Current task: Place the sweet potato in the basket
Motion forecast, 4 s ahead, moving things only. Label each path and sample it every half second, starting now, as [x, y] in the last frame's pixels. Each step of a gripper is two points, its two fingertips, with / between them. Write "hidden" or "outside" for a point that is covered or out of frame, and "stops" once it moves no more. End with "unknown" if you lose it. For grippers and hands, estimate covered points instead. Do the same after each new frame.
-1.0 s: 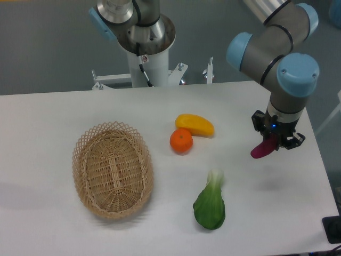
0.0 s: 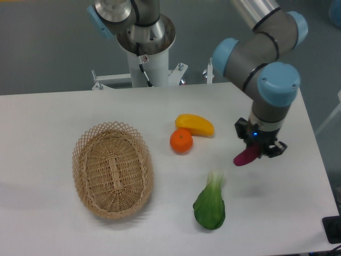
purple sweet potato: [248, 156] [198, 165] [153, 168] [133, 172] [133, 176] [135, 176] stops
gripper: [258, 153]/[253, 150] [208, 162]/[204, 159] [160, 167]/[156, 163] [133, 166]/[126, 158] [130, 173]/[113, 151] [183, 170]/[160, 151] [244, 156]/[219, 138] [286, 145]/[260, 127] [289, 144]/[263, 126]

